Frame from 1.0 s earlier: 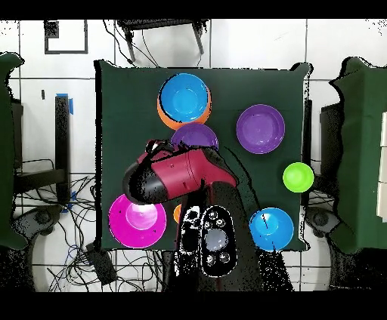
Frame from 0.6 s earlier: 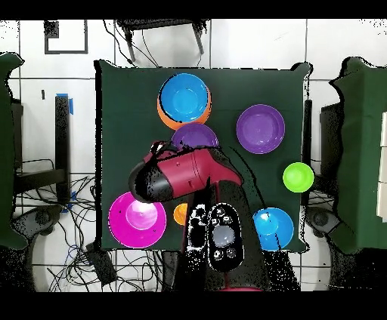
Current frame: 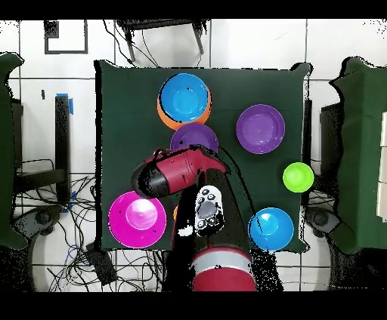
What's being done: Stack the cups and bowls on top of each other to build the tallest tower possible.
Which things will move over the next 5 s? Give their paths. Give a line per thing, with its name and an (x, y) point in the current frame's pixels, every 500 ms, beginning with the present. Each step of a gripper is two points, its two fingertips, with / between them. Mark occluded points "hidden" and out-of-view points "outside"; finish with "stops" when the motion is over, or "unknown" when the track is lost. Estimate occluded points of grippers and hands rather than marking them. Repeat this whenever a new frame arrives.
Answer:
purple bowl: (194, 146) (194, 147) (193, 160) (193, 164) (200, 151) (203, 149) (203, 149) (203, 149) (203, 149) (205, 147) (206, 144)
gripper: (174, 151)/(186, 153) (176, 163)/(187, 165) (177, 170)/(188, 172) (177, 169)/(187, 171) (176, 166)/(186, 168) (176, 152)/(187, 155) (176, 139)/(187, 141) (177, 142)/(188, 144) (181, 145)/(183, 145) (183, 141)/(184, 141) (184, 139)/(184, 139)

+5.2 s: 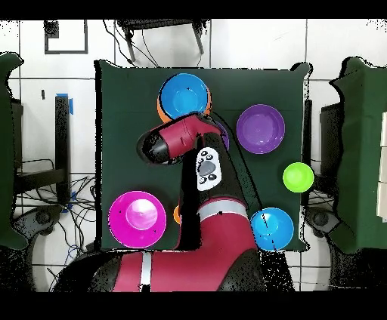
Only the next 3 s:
purple bowl: (206, 142) (218, 139) (235, 138) (242, 138) hidden hidden hidden
gripper: (185, 138)/(185, 138) (196, 131)/(196, 131) (218, 128)/(218, 128) (225, 131)/(225, 131) (219, 115)/(219, 115) (204, 80)/(204, 80) (182, 61)/(182, 61)

